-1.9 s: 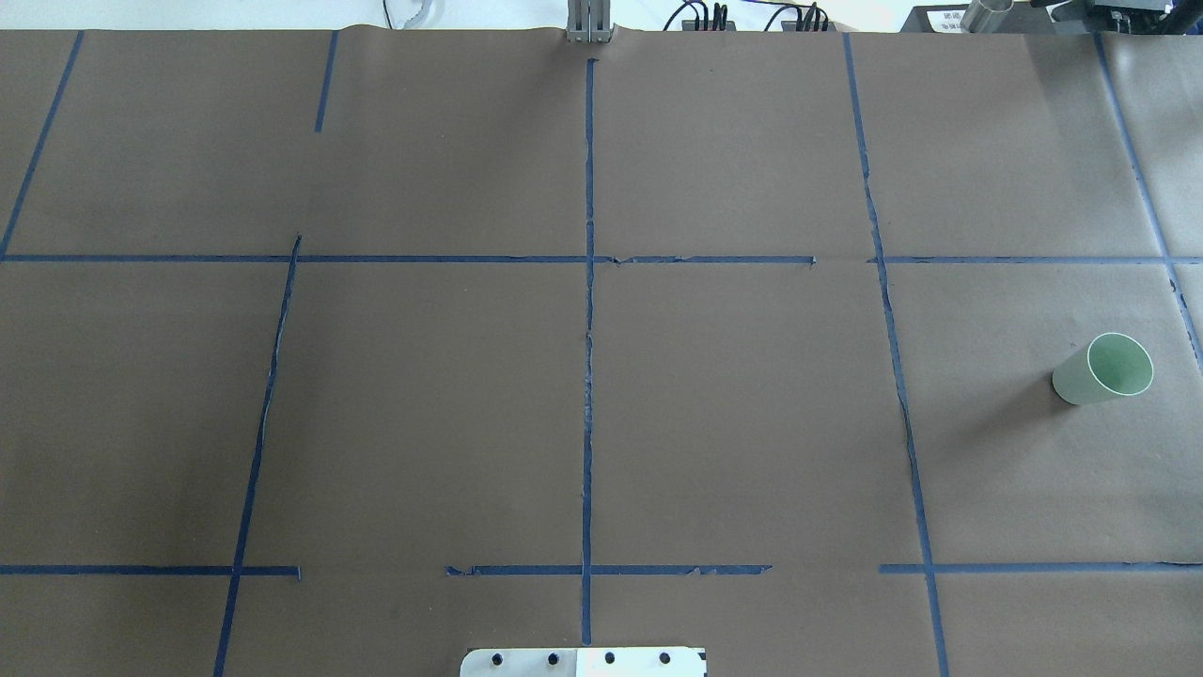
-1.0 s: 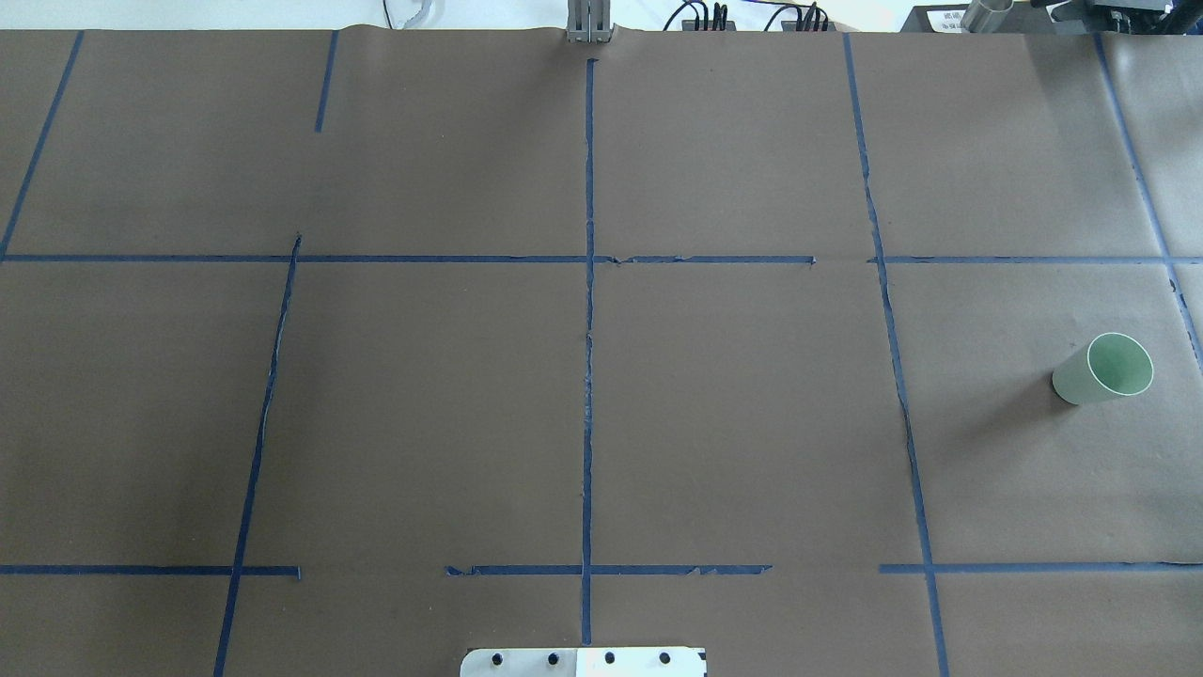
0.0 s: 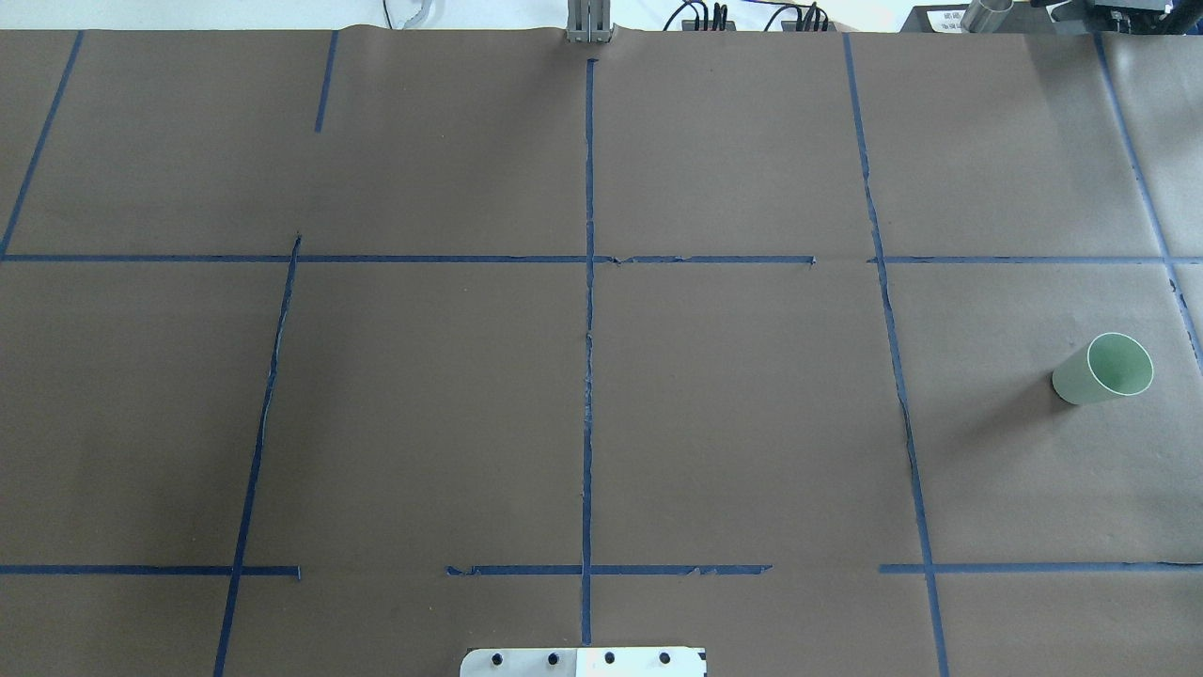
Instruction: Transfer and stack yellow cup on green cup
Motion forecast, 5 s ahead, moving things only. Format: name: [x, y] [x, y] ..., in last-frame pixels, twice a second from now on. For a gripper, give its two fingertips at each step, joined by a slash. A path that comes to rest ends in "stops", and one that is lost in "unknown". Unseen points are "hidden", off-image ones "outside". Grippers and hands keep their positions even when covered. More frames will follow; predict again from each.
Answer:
robot's left gripper: outside outside outside/[17, 357] outside/[44, 400] outside outside outside outside outside outside outside

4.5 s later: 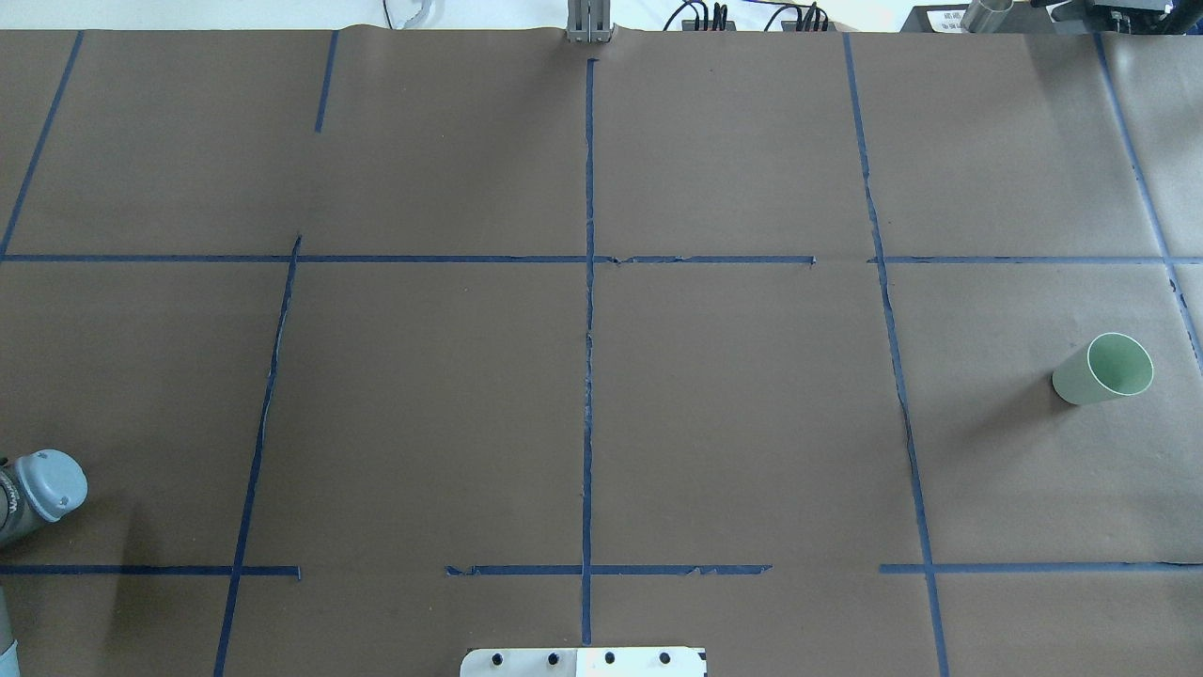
yellow cup: hidden hidden hidden [15, 325] [133, 260] [266, 207] [399, 251] [502, 288] [562, 303] [589, 300] [594, 306]
robot's left gripper: outside outside outside outside [83, 269]/[146, 242] [233, 211]/[297, 200] [390, 229]/[451, 241] [481, 283]/[532, 311] [549, 294]/[596, 328] [573, 290]/[619, 324] [580, 296]/[626, 330]
robot's right gripper: outside outside outside outside outside [1187, 332]/outside [1098, 290]/[1146, 276] [981, 258]/[1035, 259] [821, 251]/[884, 265] [703, 266]/[772, 284] [632, 274]/[703, 296]

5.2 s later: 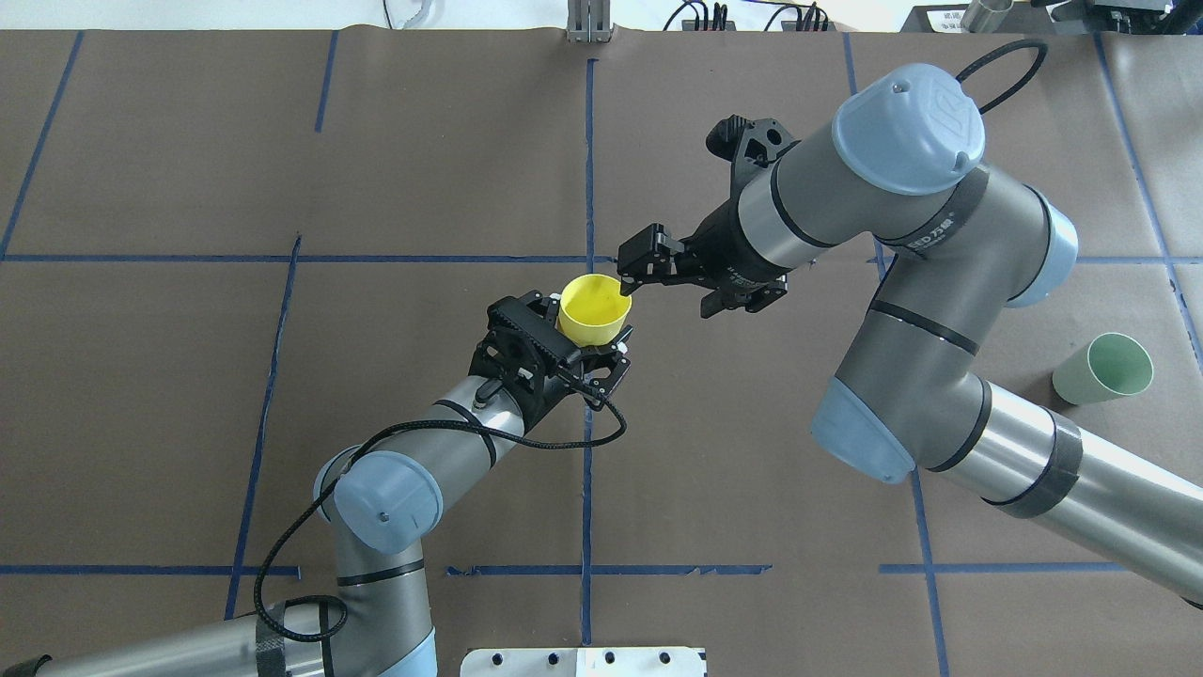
yellow cup: [594, 310] [603, 332] [610, 350] [614, 358] [613, 359] [611, 359] [614, 361] [653, 341] [731, 291] [880, 271] [1057, 263]
robot's left gripper: [578, 300]/[623, 335] [584, 308]/[626, 350] [595, 334]/[635, 379] [599, 340]/[638, 385] [599, 341]/[639, 386] [598, 340]/[640, 387] [590, 336]/[643, 395] [594, 339]/[649, 400] [592, 341]/[646, 403] stops
robot's right gripper: [621, 289]/[693, 310] [608, 326]/[681, 343] [604, 338]/[673, 353] [617, 354]/[653, 362] [615, 365]/[648, 372] [630, 372]/[633, 372] [632, 372]/[635, 373] [643, 367]/[646, 368] [722, 306]/[725, 307] [881, 259]/[884, 260] [1066, 279]/[1069, 281]

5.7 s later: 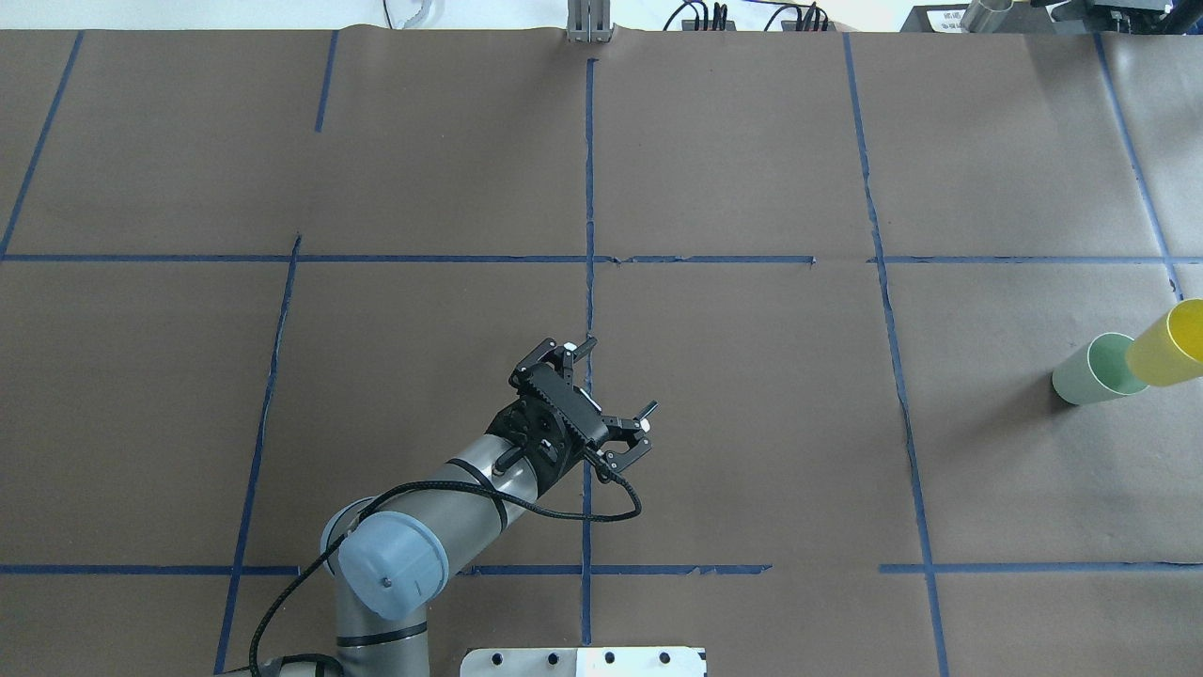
yellow cup: [1171, 344] [1162, 347] [1147, 354] [1123, 367] stops
robot's left gripper: [592, 351]/[648, 410] [592, 352]/[648, 410] [592, 351]/[648, 410] [563, 311]/[621, 364] [472, 236]/[529, 281] [352, 193]/[412, 232] [216, 151]/[287, 186] [84, 81]/[162, 123] outside outside outside
robot's right gripper: [1191, 354]/[1194, 356] [1181, 354]/[1184, 356] [1165, 356]/[1181, 363] [1144, 344]/outside [1126, 324]/[1201, 355] [1122, 317]/[1199, 348] [1155, 320]/outside outside outside outside outside

